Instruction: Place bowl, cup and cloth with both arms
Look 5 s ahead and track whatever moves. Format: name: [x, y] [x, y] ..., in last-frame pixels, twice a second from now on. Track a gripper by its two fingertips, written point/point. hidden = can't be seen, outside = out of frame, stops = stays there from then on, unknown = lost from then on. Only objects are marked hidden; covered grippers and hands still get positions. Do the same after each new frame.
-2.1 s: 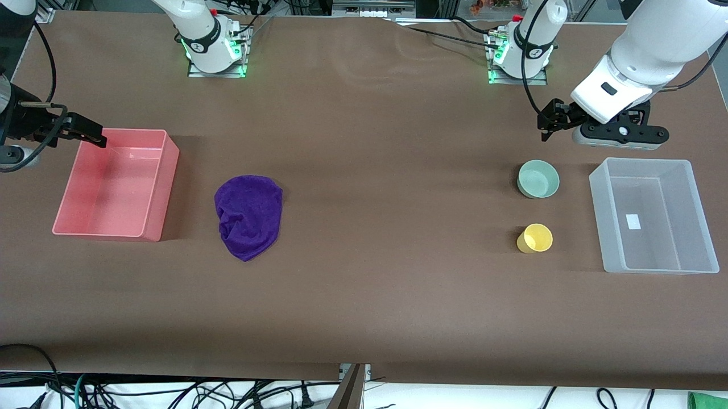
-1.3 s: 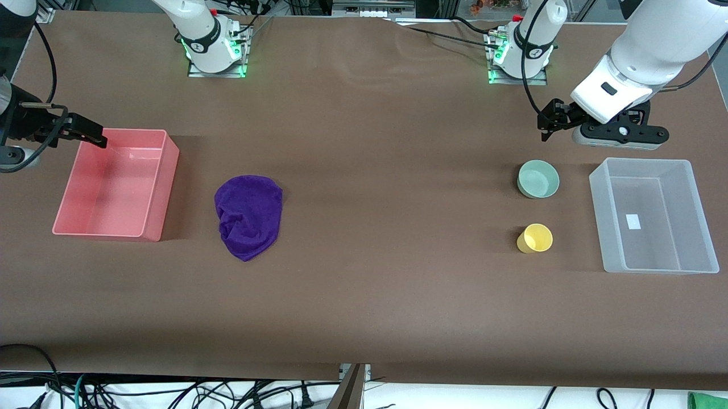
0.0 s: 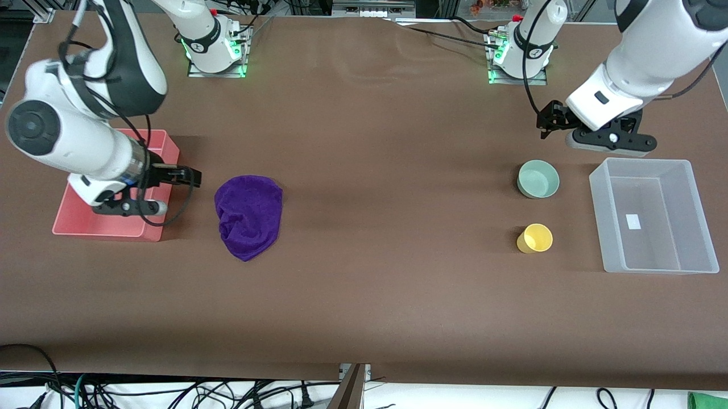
purple cloth: [249, 216] [249, 216] [249, 216] [249, 216] [248, 217] [235, 218] [176, 203] [121, 174] [108, 164] stops
pale green bowl: [538, 178] [538, 178] [538, 178] [538, 178] [537, 178] [535, 177] [548, 180] [591, 177] [620, 183] [625, 195] [631, 207]
robot's left gripper: [543, 136]/[587, 141] [563, 155]/[600, 173] [552, 166]/[580, 187] [542, 178]/[563, 200] [534, 185]/[550, 202] [541, 194]/[542, 195] [557, 197]/[557, 198] [597, 194]/[598, 195] [662, 201]/[663, 202] [642, 224]/[643, 225] [638, 228]/[641, 232]
robot's right gripper: [156, 185]/[193, 185] [194, 201]/[227, 202] [211, 211]/[242, 210] [223, 216]/[250, 215] [235, 217]/[241, 217] [222, 218]/[224, 218] [153, 187]/[156, 187] [98, 160]/[100, 160] [76, 144]/[78, 144] [78, 145]/[81, 145] [86, 150]/[88, 150]

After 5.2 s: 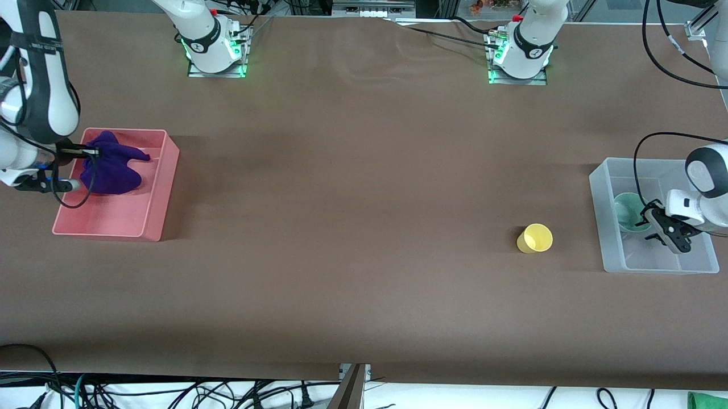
purple cloth: [111, 165] [118, 169] [124, 173] [130, 178] stops
yellow cup: [535, 239] [535, 239] [535, 239] [535, 239] [535, 239] [535, 239] [533, 239] [549, 230] [631, 204] [632, 208] [633, 211]
robot's left gripper: [639, 225]/[648, 237] [659, 205]/[684, 232] [632, 201]/[663, 219] [600, 207]/[633, 217] [555, 222]/[586, 228] [539, 237]/[562, 241] [541, 242]/[543, 242] [559, 232]/[561, 233] [648, 208]/[650, 208] [648, 211]/[650, 211] [643, 218]/[646, 219]
robot's right gripper: [93, 154]/[95, 154] [104, 163]/[105, 163] [114, 175]/[116, 175] [120, 177]/[122, 177] [118, 179]/[128, 179] [97, 177]/[129, 178] [63, 177]/[99, 177] [62, 186]/[104, 181] [66, 189]/[109, 181] [17, 162]/[70, 154] [34, 153]/[85, 148]

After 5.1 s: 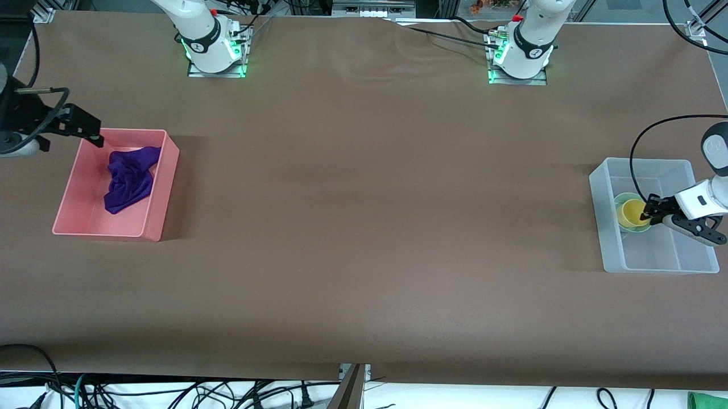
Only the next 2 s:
robot's left gripper: [643, 217]/[650, 221] [637, 202]/[668, 217] [594, 194]/[630, 207] [561, 184]/[600, 197] [573, 158]/[616, 166]
robot's right gripper: [42, 149]/[93, 145] [60, 141]/[109, 139] stops

